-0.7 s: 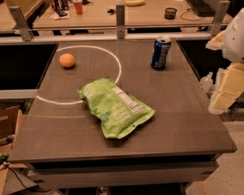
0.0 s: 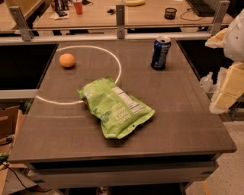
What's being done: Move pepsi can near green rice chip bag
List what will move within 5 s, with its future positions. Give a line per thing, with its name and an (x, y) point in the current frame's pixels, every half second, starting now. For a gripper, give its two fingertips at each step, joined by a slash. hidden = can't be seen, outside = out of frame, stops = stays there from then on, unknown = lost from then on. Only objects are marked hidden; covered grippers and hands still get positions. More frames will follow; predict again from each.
robot gripper: (214, 110)/(207, 44) (216, 114)/(220, 57) (222, 109)/(230, 61) (230, 100)/(240, 59) (228, 94)/(240, 56) (220, 89)/(235, 51) (200, 76)/(220, 42) (181, 66)/(211, 32) (170, 56)/(204, 25) (165, 50)/(199, 22) (161, 53)/(191, 28)

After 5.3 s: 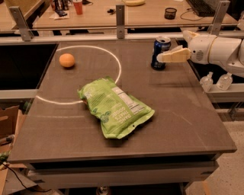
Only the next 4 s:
blue pepsi can: (161, 53) (161, 53) (161, 53) (160, 54) (160, 52) (160, 52) (163, 58) (164, 70) (159, 80)
robot gripper: (158, 58)/(185, 33) (153, 63)/(175, 38) (150, 62)/(170, 38) (149, 57)/(165, 40) (151, 52)/(161, 40) (153, 51)/(161, 39) (155, 59)/(162, 42) (156, 72)/(162, 52) (152, 84)/(157, 62)

